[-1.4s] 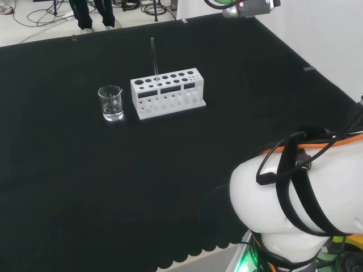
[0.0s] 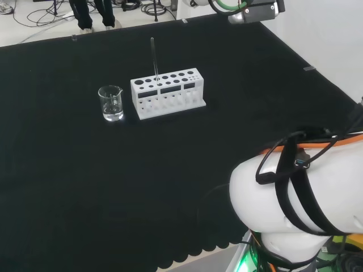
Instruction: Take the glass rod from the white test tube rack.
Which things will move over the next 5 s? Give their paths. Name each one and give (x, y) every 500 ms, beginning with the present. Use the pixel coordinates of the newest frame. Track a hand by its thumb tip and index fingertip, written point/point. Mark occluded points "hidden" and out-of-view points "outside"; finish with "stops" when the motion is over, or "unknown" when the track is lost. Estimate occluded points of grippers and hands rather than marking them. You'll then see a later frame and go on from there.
white robot hand: (197, 1)/(189, 3) (187, 5)/(179, 6) (178, 8)/(169, 9) (167, 13)/(159, 16) (161, 20)/(152, 23) (154, 27)/(146, 29) (149, 33)/(143, 35) (151, 36)/(145, 38) (156, 42)/(150, 44) (153, 47)/(148, 49) (153, 48)/(148, 50)

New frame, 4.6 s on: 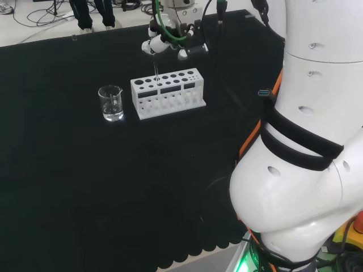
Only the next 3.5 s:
clear glass rod: (156, 70) (156, 70) (156, 70) (157, 71) (157, 69) (155, 58) (154, 41) (152, 32)
white robot hand: (153, 48)/(147, 50) (153, 48)/(148, 50) (155, 51)/(151, 53) (156, 49)/(151, 53) (154, 48)/(150, 46) (153, 35)/(147, 35) (154, 17)/(148, 17) (155, 6)/(148, 6)

